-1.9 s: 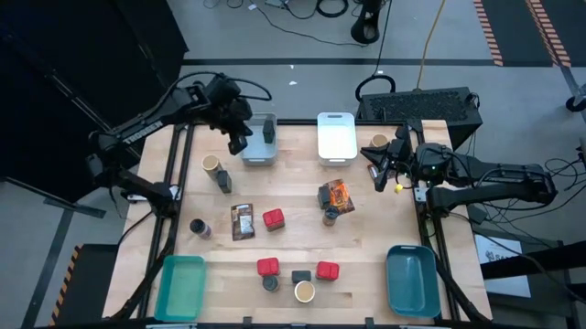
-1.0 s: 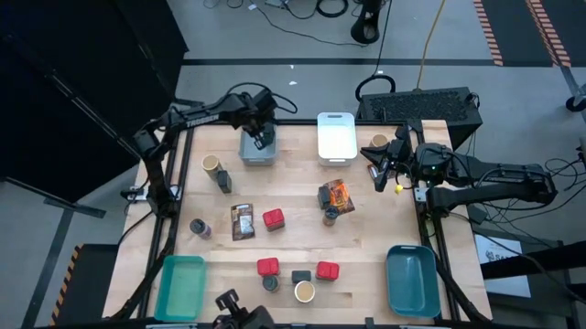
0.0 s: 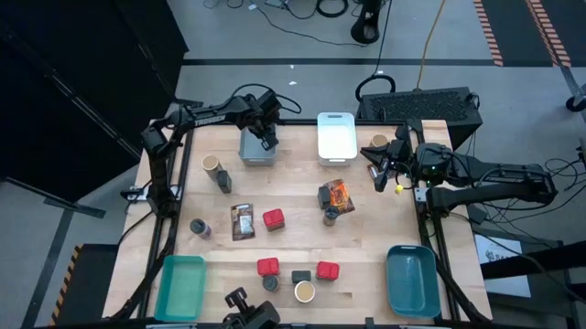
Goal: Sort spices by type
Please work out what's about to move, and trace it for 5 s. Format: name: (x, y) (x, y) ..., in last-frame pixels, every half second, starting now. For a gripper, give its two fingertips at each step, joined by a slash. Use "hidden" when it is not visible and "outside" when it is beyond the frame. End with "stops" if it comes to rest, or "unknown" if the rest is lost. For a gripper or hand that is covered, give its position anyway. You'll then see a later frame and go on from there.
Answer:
robot's left gripper: (264, 131)/(264, 131) (258, 128)/(258, 128) (272, 142)/(272, 142) (263, 165)/(263, 165) (255, 173)/(255, 173) (253, 170)/(253, 170) stops
robot's right gripper: (360, 151)/(361, 150) (360, 151)/(361, 150) (346, 159)/(347, 158) (341, 185)/(342, 184) (337, 219)/(338, 210) (330, 218)/(334, 198) (327, 220)/(333, 201) (325, 226)/(332, 207) (326, 220)/(330, 210) (327, 219)/(332, 210) (344, 222)/(346, 211)

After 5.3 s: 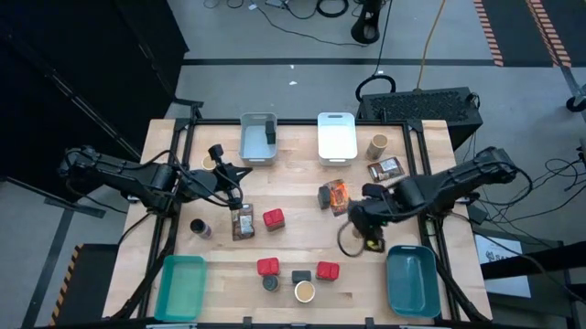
orange spice jar with black lid: (360, 229) (374, 243) (389, 257) (403, 271) (402, 269) (400, 267) (399, 266) (400, 266) (395, 260) (363, 220) (331, 179)
robot's left gripper: (252, 168)/(253, 168) (253, 168)/(253, 168) (253, 168)/(254, 168) (254, 167)/(254, 167) (254, 167)/(254, 167) (254, 167)/(254, 167) (254, 167)/(254, 167) (254, 167)/(254, 167) (254, 167)/(254, 167) (261, 171)/(261, 171) (258, 149)/(260, 152)
robot's right gripper: (361, 234)/(361, 222) (386, 254)/(385, 241) (406, 266)/(407, 253) (403, 273)/(405, 262) (402, 270)/(404, 259) (399, 270)/(402, 258) (399, 271)/(402, 257) (399, 270)/(404, 255) (404, 273)/(408, 262) (381, 230)/(386, 219) (341, 179)/(347, 168)

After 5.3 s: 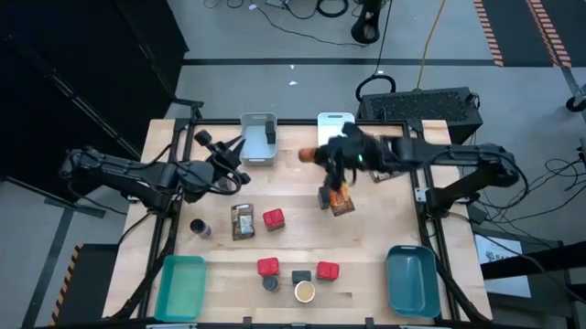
orange spice jar with black lid: (311, 155) (297, 151) (296, 156) (295, 162) (293, 165) (291, 166) (291, 167) (290, 177) stops
robot's left gripper: (242, 136)/(245, 139) (265, 163)/(265, 168) (269, 165)/(269, 169) (280, 166)/(281, 177) (289, 156)/(292, 171) (293, 157)/(296, 171) (294, 157)/(296, 168) (303, 171)/(303, 183) (305, 178)/(303, 191) (305, 173)/(304, 186) (305, 172)/(304, 188)
robot's right gripper: (314, 158)/(318, 147) (300, 153)/(303, 143) (297, 161)/(300, 150) (299, 172)/(301, 161) (297, 168)/(300, 157) (290, 170)/(292, 159) (295, 173)/(299, 153) (321, 178)/(325, 158) (314, 194)/(316, 171) (291, 192)/(294, 169) (284, 185)/(286, 171)

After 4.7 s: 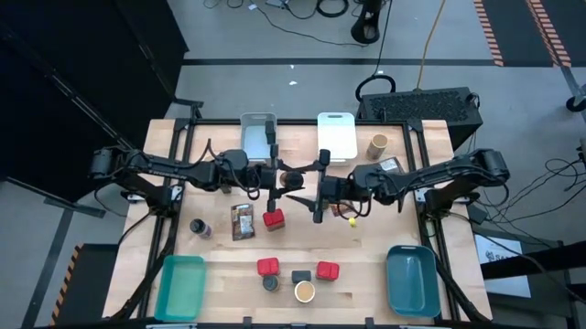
orange spice jar with black lid: (291, 180) (292, 181) (309, 168) (315, 166) (320, 164) stops
robot's left gripper: (305, 173)/(304, 186) (305, 169)/(304, 187) (293, 154)/(298, 171) (298, 152)/(304, 169) (303, 154)/(308, 172) (305, 156)/(310, 173) (312, 154)/(318, 171) (313, 154)/(319, 171) (310, 148)/(318, 167) (317, 153)/(324, 172) (324, 151)/(331, 170)
robot's right gripper: (285, 192)/(288, 169) (284, 182)/(285, 174) (307, 165)/(310, 158) (320, 161)/(323, 154) stops

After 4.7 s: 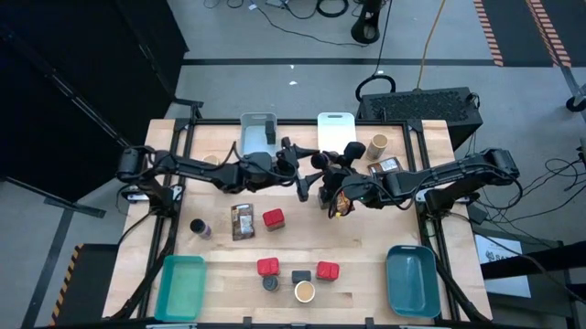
robot's left gripper: (320, 152)/(328, 171) (323, 153)/(329, 168) (318, 148)/(324, 161) (271, 121)/(280, 130) (249, 114)/(259, 121) (250, 116)/(260, 122) (249, 113)/(259, 118) (251, 114)/(261, 119) (253, 115)/(263, 119) stops
robot's right gripper: (320, 159)/(323, 152) (320, 159)/(323, 153) (317, 162)/(324, 150) (327, 158)/(337, 145) (328, 161)/(336, 148) (327, 159)/(334, 147) (320, 158)/(326, 145) (320, 158)/(326, 145) (320, 159)/(325, 146) (320, 158)/(326, 146) (326, 161)/(332, 148)

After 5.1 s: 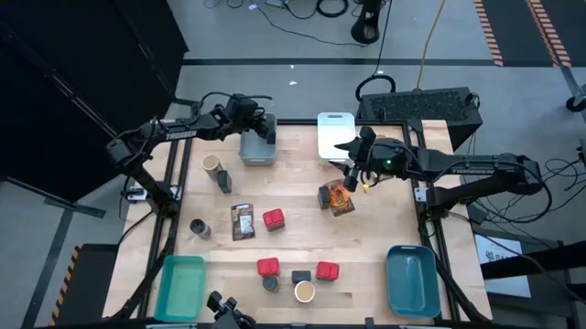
robot's left gripper: (256, 116)/(265, 121) (258, 120)/(266, 125) (259, 118)/(267, 123) (259, 118)/(267, 124) (257, 121)/(266, 126) (256, 120)/(265, 125) (255, 120)/(264, 125) (253, 120)/(263, 125) (252, 119)/(262, 125) (250, 112)/(261, 118) (261, 131)/(266, 135)
robot's right gripper: (329, 161)/(334, 148) (348, 159)/(353, 145) stops

